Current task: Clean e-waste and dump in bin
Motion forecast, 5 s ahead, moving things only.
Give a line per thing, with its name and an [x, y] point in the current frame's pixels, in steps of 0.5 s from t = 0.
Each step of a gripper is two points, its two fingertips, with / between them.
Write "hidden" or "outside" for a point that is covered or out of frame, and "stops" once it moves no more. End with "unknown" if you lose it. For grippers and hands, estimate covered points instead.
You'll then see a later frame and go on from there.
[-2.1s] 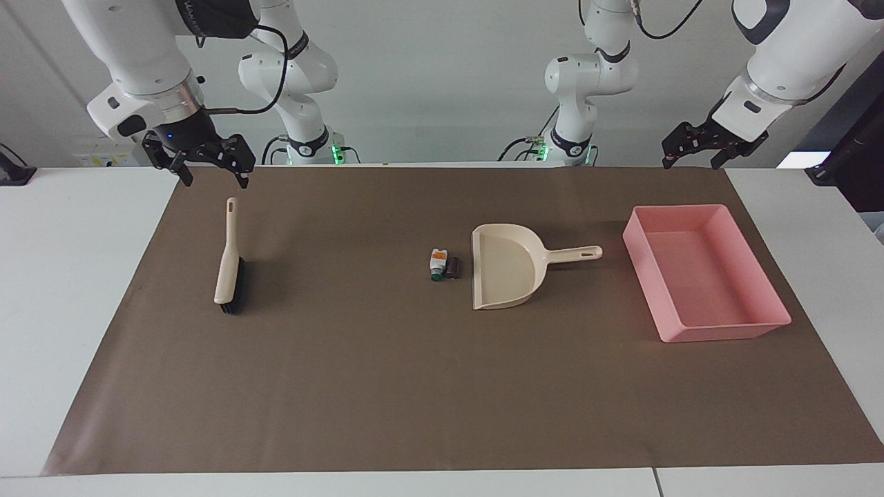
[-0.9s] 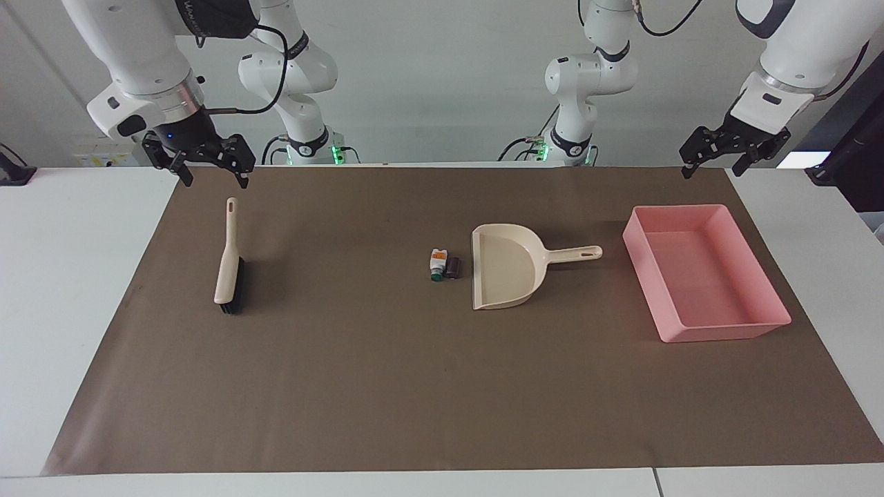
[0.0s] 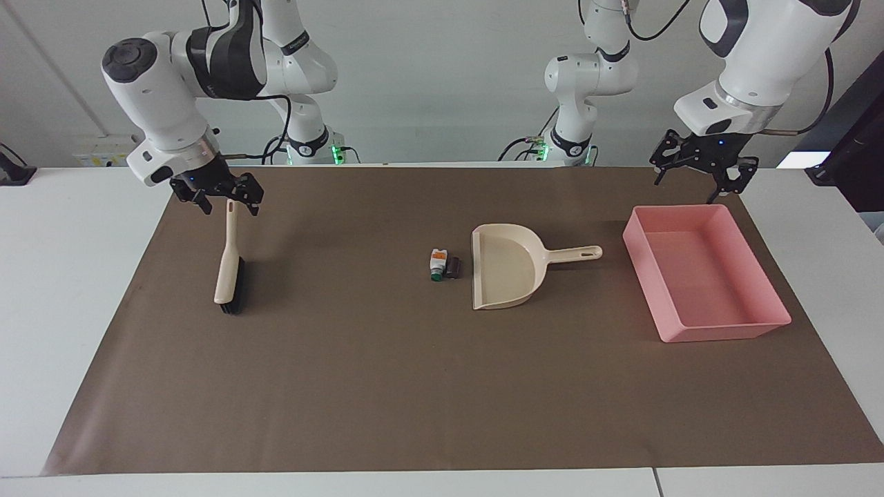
beige hand brush: [229, 261] [229, 261] [229, 261] [229, 261] [232, 258] [290, 252] [371, 249] [438, 246] [481, 239] [433, 229] [317, 238]
beige dustpan: [518, 265] [518, 265] [518, 265] [518, 265] [517, 266] [520, 268] [519, 263] [512, 260] [512, 261] [515, 263] [546, 262]
green and white push-button switch: [438, 264] [438, 264] [438, 264] [438, 264] [438, 264] [438, 264] [438, 264] [464, 259] [505, 254] [519, 257] [548, 255]
dark cylindrical capacitor: [453, 268] [453, 268] [453, 268] [453, 268] [453, 268] [453, 268] [453, 268] [476, 270] [515, 275] [530, 279] [561, 279]
robot's left gripper: [661, 182]/[709, 199] [617, 197]/[645, 227] [569, 226]/[585, 253] [557, 237]/[571, 263] [561, 246]/[568, 261] [565, 249]/[571, 259] [567, 243]/[571, 254] [557, 243]/[560, 254] [557, 243]/[560, 254] [559, 251]/[563, 262] [585, 252]/[589, 263]
robot's right gripper: [210, 211]/[253, 213] [207, 226]/[244, 227] [215, 229]/[250, 229] [224, 231]/[245, 231] [232, 229]/[243, 229] [288, 219]/[299, 219] [368, 217]/[378, 217] [423, 221]/[433, 220] [490, 209]/[499, 206] [435, 187]/[445, 186] [305, 203]/[317, 204]

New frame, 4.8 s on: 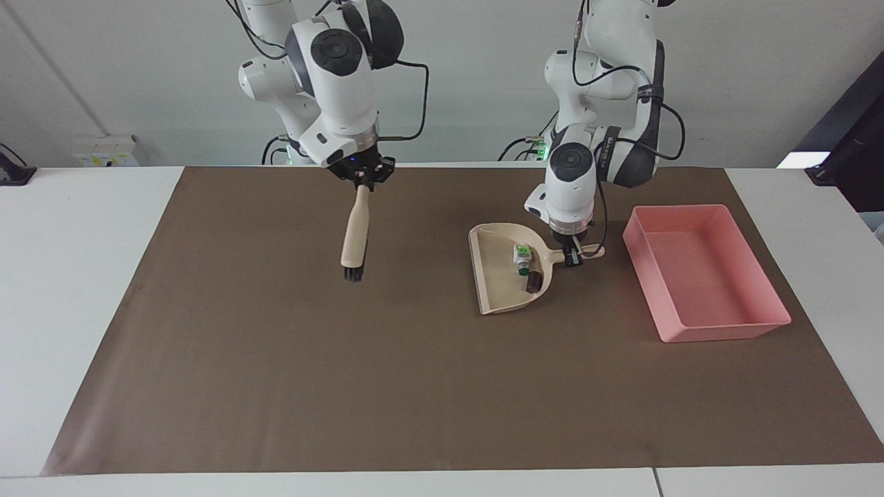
beige hand brush: [356, 226] [262, 256] [223, 263] stops
beige dustpan: [519, 265] [584, 257] [661, 245] [722, 241] [758, 247] [770, 248] [771, 235] [728, 225] [639, 228] [554, 249] [511, 262]
green and white push-button switch: [522, 258] [586, 250] [662, 238] [723, 232] [752, 233] [702, 261] [667, 279] stops
dark cylindrical capacitor: [533, 282] [602, 275] [682, 262] [746, 256] [769, 257] hidden hidden hidden hidden hidden hidden
robot's left gripper: [566, 252]/[570, 264] [629, 245]/[633, 256] [719, 227]/[727, 239] [785, 216]/[794, 228] [824, 209]/[834, 221] [825, 214]/[834, 227] [842, 188]/[851, 201] [794, 186]/[802, 199] [698, 207]/[702, 219] [602, 229]/[605, 241] [557, 244]/[560, 255]
robot's right gripper: [358, 188]/[369, 189] [247, 226]/[258, 226] [222, 231]/[233, 231] [221, 232]/[231, 232] [193, 236]/[230, 234] [162, 216]/[211, 219] [149, 174]/[196, 183] [165, 181]/[213, 188] [175, 181]/[223, 187] stops

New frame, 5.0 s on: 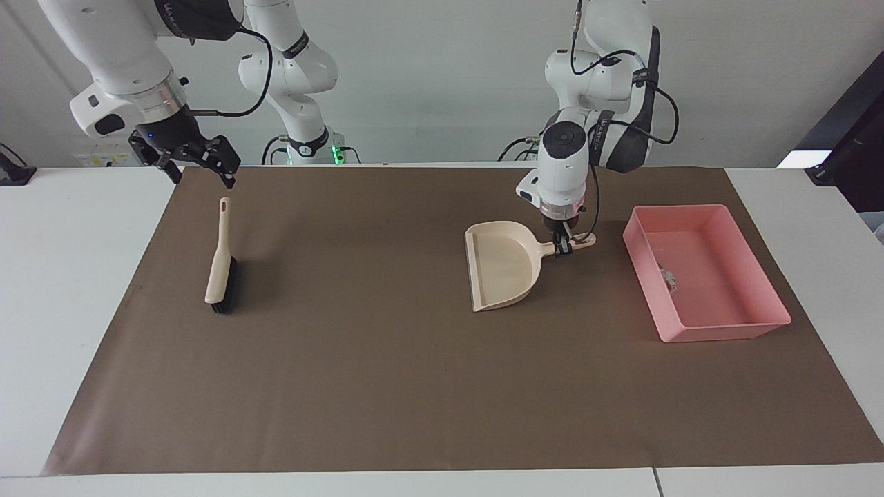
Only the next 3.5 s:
robot's left gripper: [557, 244]/[560, 255] [542, 244]/[545, 259] [564, 215]/[589, 240] [610, 223]/[650, 230] [674, 203]/[717, 202] [696, 172]/[743, 171] stops

